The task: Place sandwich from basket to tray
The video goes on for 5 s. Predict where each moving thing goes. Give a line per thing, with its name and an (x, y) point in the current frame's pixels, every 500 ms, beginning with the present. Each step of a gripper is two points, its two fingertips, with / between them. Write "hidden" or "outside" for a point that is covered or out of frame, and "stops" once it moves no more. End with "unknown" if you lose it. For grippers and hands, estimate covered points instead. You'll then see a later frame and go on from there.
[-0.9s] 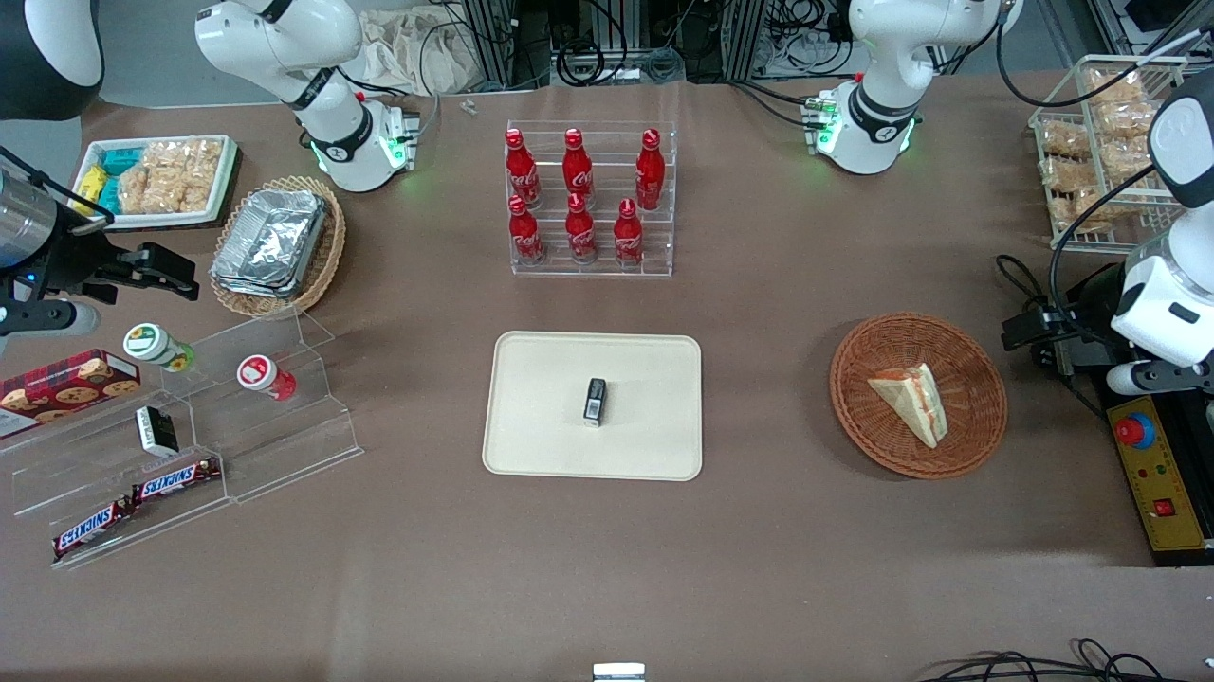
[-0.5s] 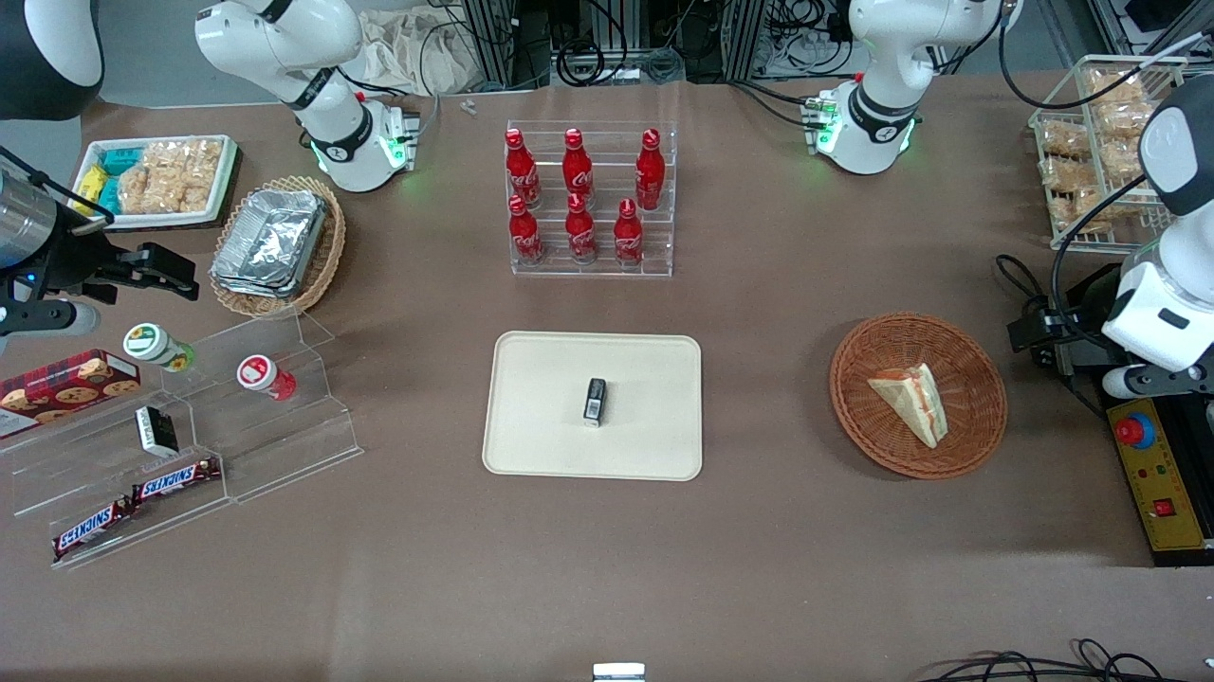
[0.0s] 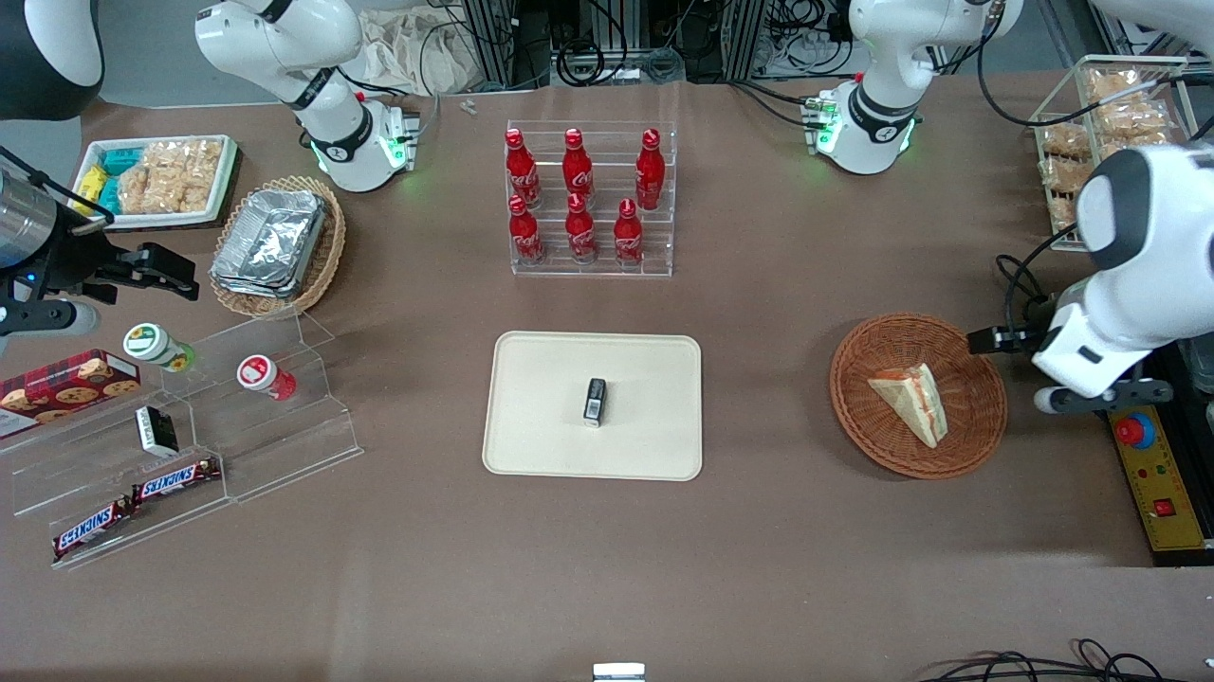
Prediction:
triangular sandwich: (914, 400) (914, 400) (914, 400) (916, 399) (918, 398) (930, 392) (974, 365) (886, 354) (778, 358) (707, 393) (691, 398)
gripper: (976, 358)/(1042, 351) (918, 387)/(969, 367) (915, 398)/(957, 368) (911, 403)/(949, 371) (907, 400)/(934, 376) (926, 386)/(937, 375) (972, 348)/(981, 341) (881, 336)/(892, 331) (777, 329)/(789, 328) (704, 372)/(714, 371) (695, 377)/(704, 376)

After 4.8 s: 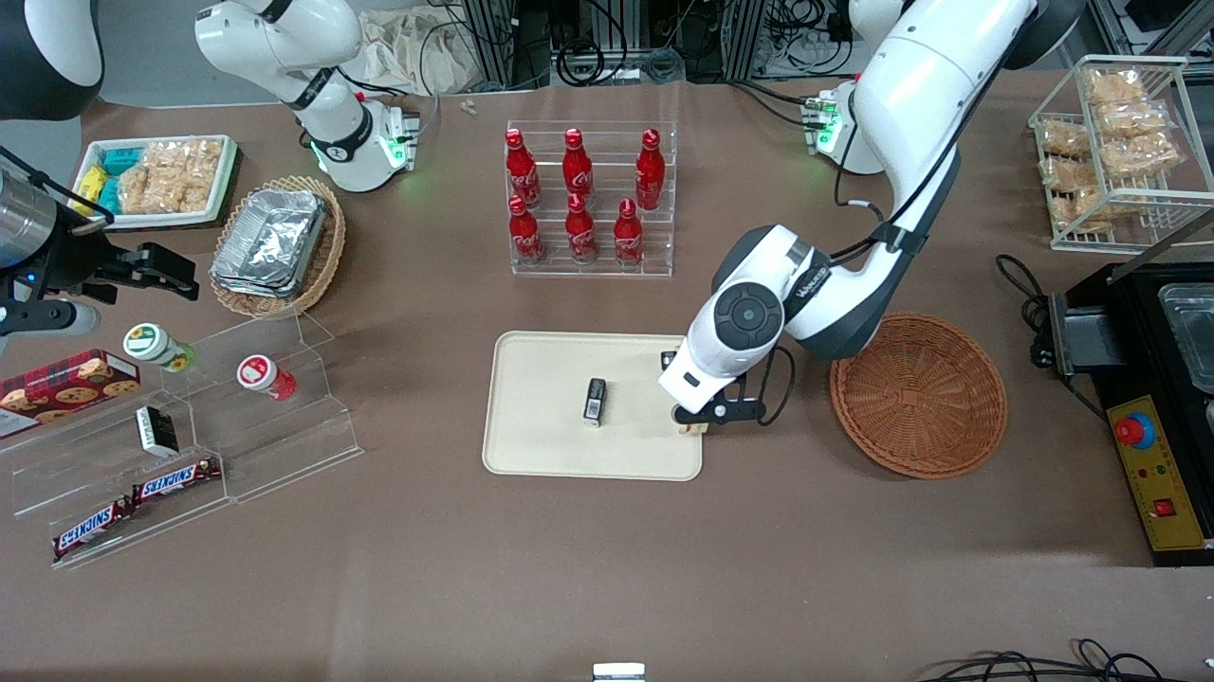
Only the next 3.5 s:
gripper: (692, 374)/(702, 373) (691, 384)/(700, 384) (684, 388)/(693, 388) (676, 388)/(695, 386) (663, 391)/(714, 388) (735, 410)/(790, 402) (868, 373)/(936, 374) (968, 362)/(1042, 357)

